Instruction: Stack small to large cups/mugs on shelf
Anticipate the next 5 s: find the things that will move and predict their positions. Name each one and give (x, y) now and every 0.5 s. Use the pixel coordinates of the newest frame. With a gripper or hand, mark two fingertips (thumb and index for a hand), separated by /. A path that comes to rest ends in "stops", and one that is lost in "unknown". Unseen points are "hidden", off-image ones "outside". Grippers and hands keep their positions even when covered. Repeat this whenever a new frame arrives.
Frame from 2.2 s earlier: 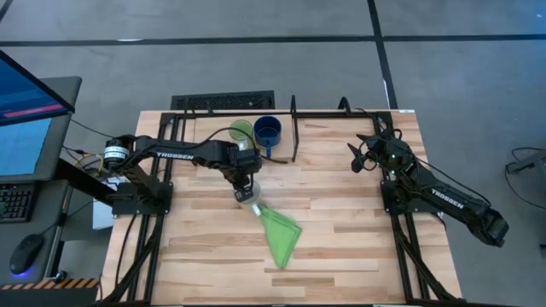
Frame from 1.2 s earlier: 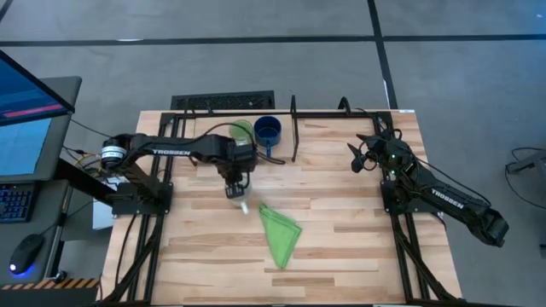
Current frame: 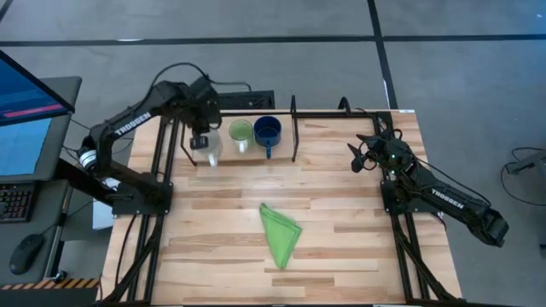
white mug: (210, 146) (212, 141) (214, 137) stops
robot's left gripper: (208, 131)/(208, 132) (210, 124)/(210, 125) (213, 122)/(213, 123) (216, 122)/(216, 122) (218, 125)/(218, 125) stops

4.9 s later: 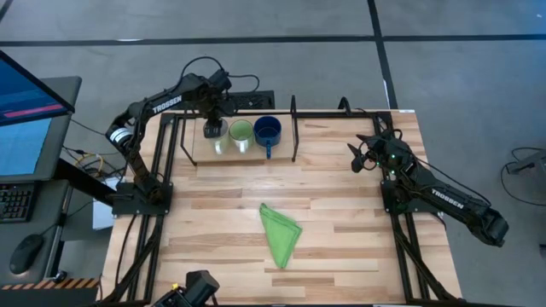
robot's left gripper: (221, 122)/(220, 128) (218, 120)/(218, 126) (218, 108)/(219, 113) (220, 92)/(221, 98) (197, 94)/(200, 101) (182, 114)/(186, 120) (184, 133)/(188, 138) (188, 134)/(191, 138) (190, 130)/(194, 134) (176, 121)/(181, 124) (161, 116)/(167, 117)
robot's right gripper: (347, 144)/(356, 135) (347, 144)/(356, 135) (347, 144)/(356, 135) (347, 144)/(356, 135) (349, 136)/(359, 127) (351, 131)/(362, 124) (351, 131)/(362, 124) (353, 135)/(362, 126) stops

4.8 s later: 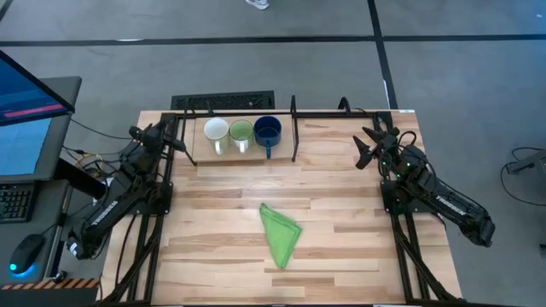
robot's left gripper: (166, 118)/(173, 120) (153, 117)/(160, 117) (152, 118)/(158, 117) stops

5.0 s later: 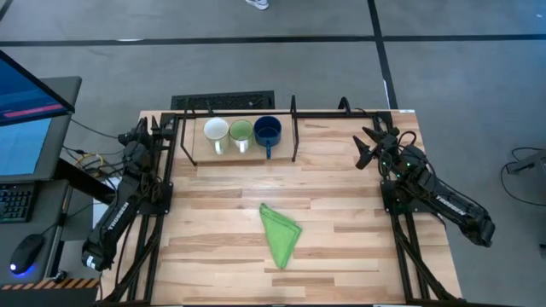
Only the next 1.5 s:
human hand: outside (0, 296)/(7, 280) (2, 265)/(19, 245) (1, 267)/(15, 250)

